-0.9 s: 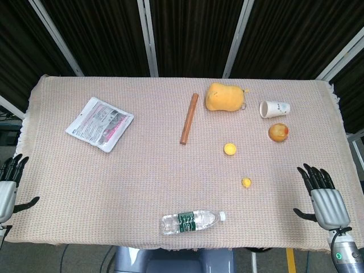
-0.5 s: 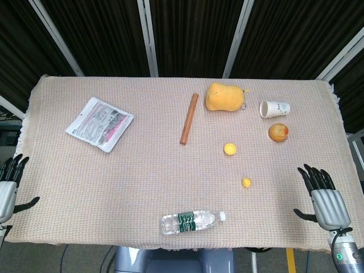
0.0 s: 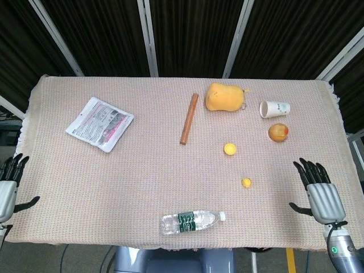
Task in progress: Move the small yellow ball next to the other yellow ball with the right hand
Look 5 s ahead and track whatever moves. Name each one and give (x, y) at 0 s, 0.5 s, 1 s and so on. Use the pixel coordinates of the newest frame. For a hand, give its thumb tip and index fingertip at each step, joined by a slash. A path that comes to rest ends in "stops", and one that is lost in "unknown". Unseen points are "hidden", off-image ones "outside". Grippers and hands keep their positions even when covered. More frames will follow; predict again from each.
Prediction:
small yellow ball: (246, 182) (246, 182) (246, 182) (246, 182) (246, 182) (246, 182) (246, 182) (246, 182) (247, 181) (247, 177) (246, 173)
right robot hand: (289, 204)/(294, 162) (269, 188)/(272, 152) (249, 195)/(253, 166) (241, 196)/(244, 173) (242, 193)/(244, 173) (248, 189)/(250, 172) (249, 188)/(252, 179) (251, 187)/(254, 178) (248, 186)/(251, 175) (246, 183)/(248, 172) (245, 179)/(247, 168)

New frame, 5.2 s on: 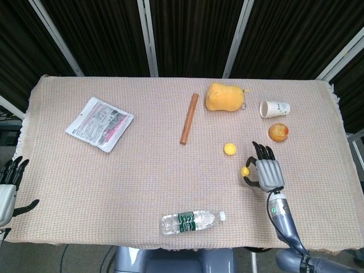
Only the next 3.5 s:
small yellow ball: (245, 171) (225, 158) (221, 154) (223, 151) (225, 150) (227, 148) (231, 146) (231, 146)
left robot hand: (39, 200)/(28, 160) (42, 200)/(31, 160) (43, 200)/(34, 160) (45, 199)/(36, 159) (46, 199)/(38, 159) (48, 200)/(40, 159) stops
right robot hand: (245, 177)/(247, 166) (225, 164)/(226, 153) (221, 159)/(222, 148) (223, 157)/(224, 146) (225, 156)/(226, 145) (228, 154)/(229, 143) (233, 154)/(233, 140) (237, 155)/(234, 129)

